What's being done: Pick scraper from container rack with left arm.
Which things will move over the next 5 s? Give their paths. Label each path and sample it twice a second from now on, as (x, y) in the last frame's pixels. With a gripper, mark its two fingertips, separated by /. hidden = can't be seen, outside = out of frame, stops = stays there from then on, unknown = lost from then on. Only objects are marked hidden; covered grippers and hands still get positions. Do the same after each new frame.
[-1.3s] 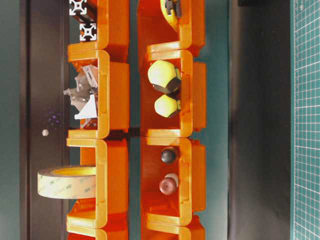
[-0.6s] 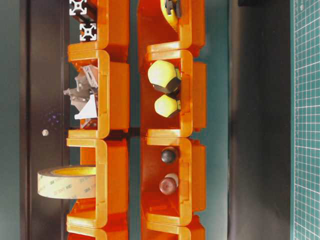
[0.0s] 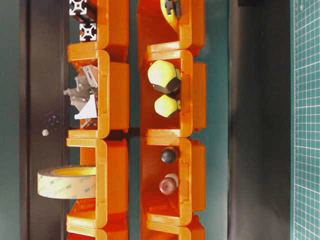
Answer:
wooden-handled metal scraper: hidden hidden hidden hidden hidden hidden hidden hidden hidden (139, 230) (144, 161)

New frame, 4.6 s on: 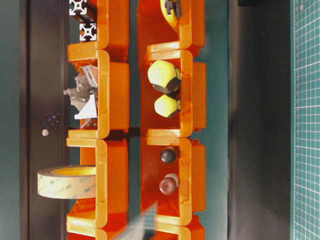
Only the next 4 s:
wooden-handled metal scraper: (139, 230) (148, 140) (226, 97) (251, 104) (269, 114) (288, 91) (300, 81) (308, 89) (315, 97)
black two-finger gripper: outside (73, 162)/(94, 179) (179, 106)/(198, 117) (214, 109)/(234, 121) (219, 111)/(266, 134) (220, 127)/(250, 142) outside outside outside

